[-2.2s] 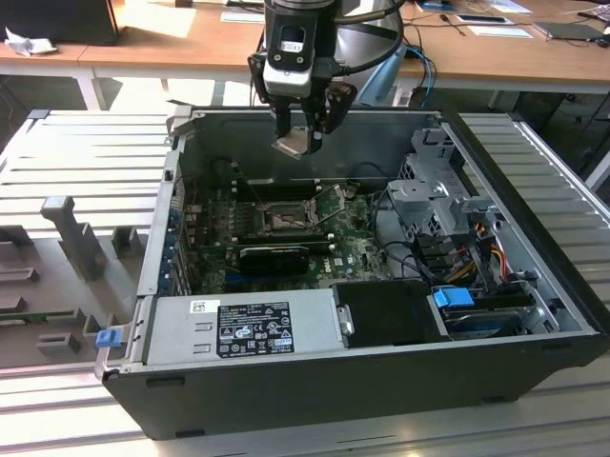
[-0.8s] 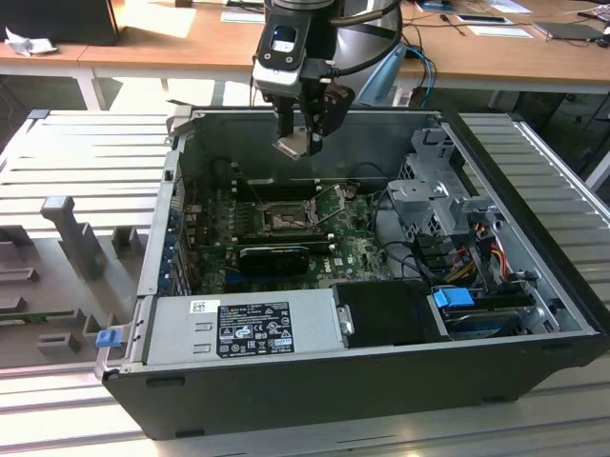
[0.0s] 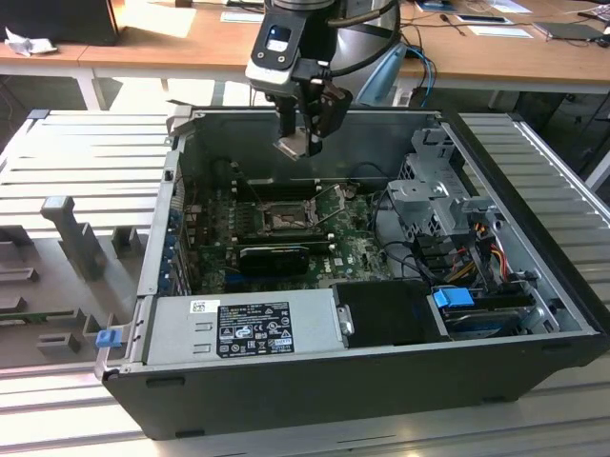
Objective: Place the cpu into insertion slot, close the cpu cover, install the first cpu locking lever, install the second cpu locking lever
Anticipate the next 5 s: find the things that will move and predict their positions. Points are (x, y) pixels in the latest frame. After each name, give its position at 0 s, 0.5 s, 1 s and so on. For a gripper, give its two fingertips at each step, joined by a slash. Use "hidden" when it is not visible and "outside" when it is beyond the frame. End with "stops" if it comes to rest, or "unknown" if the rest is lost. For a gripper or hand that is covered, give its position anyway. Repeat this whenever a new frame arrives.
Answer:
gripper: (312, 155)/(290, 139) (311, 158)/(290, 142) (311, 159)/(291, 143) (310, 160)/(292, 143) (310, 161)/(293, 143) (310, 162)/(294, 143) (309, 162)/(295, 144) (309, 165)/(294, 146) stops

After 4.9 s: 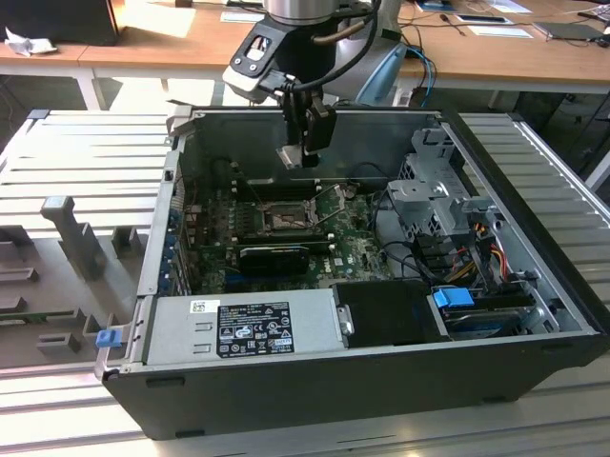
silver square CPU: (298, 156) (298, 157) (299, 157) (299, 158) (299, 159) (300, 160) (300, 161) (300, 163) (300, 165) (300, 170) (299, 173)
gripper: (308, 167)/(296, 148) (308, 168)/(297, 148) (307, 169)/(298, 149) (306, 170)/(299, 150) (306, 171)/(299, 151) (306, 172)/(300, 152) (305, 173)/(301, 153) (305, 174)/(301, 154) (304, 178)/(302, 157) (303, 182)/(301, 162) (303, 186)/(301, 165)

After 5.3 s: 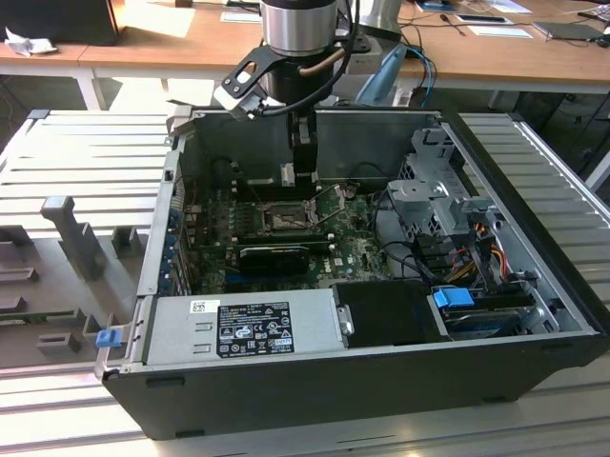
silver square CPU: (299, 174) (299, 175) (299, 178) (298, 182) (298, 185) (298, 189) (297, 193) (297, 196) (297, 199) (296, 203) (296, 204)
gripper: (303, 187)/(301, 167) (303, 188)/(301, 168) (303, 189)/(301, 169) (302, 192)/(300, 172) (302, 198)/(300, 178) (301, 202)/(299, 181) (301, 205)/(299, 185) (300, 207)/(298, 186) (300, 213)/(298, 193) stops

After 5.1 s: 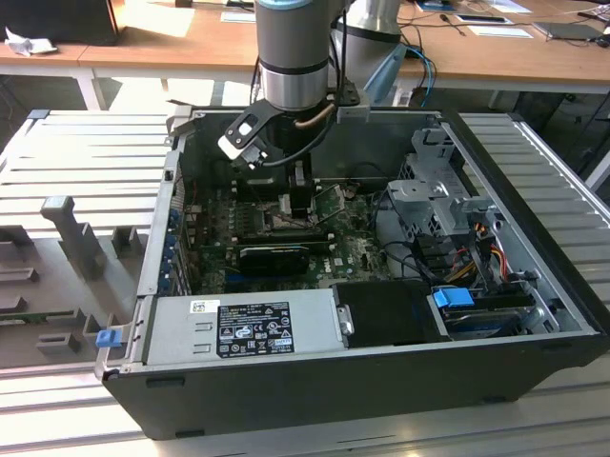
silver square CPU: (296, 205) (295, 208) (290, 210) (289, 212) stops
gripper: (299, 218)/(297, 198) (298, 222)/(296, 202) (292, 222)/(290, 203) (291, 224)/(289, 204) (290, 226)/(288, 207) (290, 228)/(289, 208) (290, 228)/(288, 209) (291, 230)/(288, 207) (291, 228)/(288, 203) (289, 213)/(289, 212) (290, 210)/(290, 210)

